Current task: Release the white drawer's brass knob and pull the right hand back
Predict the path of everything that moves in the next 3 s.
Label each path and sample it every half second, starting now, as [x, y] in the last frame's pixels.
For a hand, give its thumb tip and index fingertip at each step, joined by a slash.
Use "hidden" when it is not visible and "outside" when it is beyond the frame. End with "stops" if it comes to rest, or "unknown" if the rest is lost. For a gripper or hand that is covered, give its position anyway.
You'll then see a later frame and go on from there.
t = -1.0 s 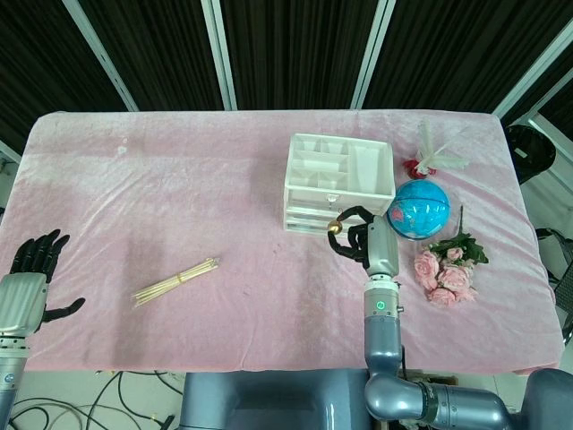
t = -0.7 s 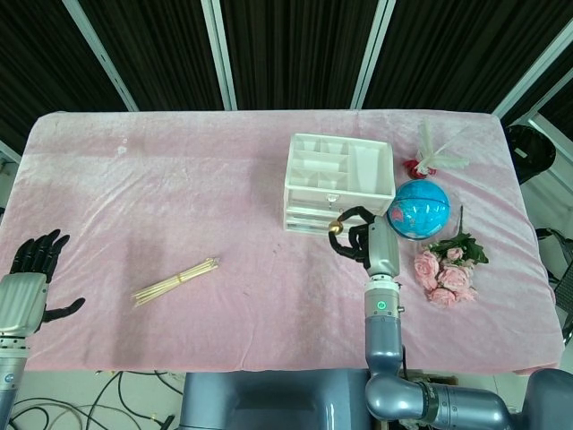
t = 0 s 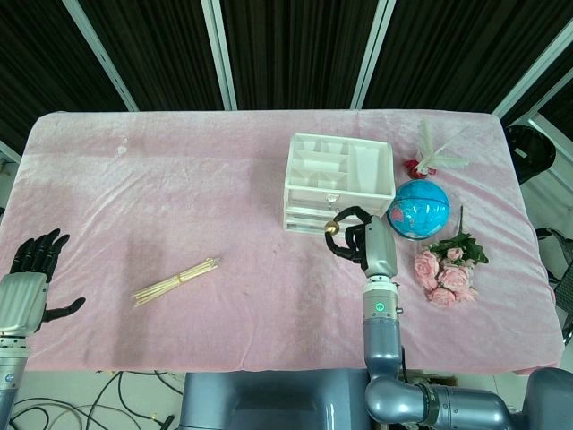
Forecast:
brass ball knob on a string: [332, 228] [317, 230] [329, 225] [341, 227] [308, 225] [331, 228] [329, 231]
right robot hand: [328, 233]/[335, 219] [312, 236]/[321, 221] [323, 230]/[331, 217] [337, 232]/[345, 219] [352, 240]/[366, 212] [361, 246]/[378, 211] [415, 277]/[435, 218]

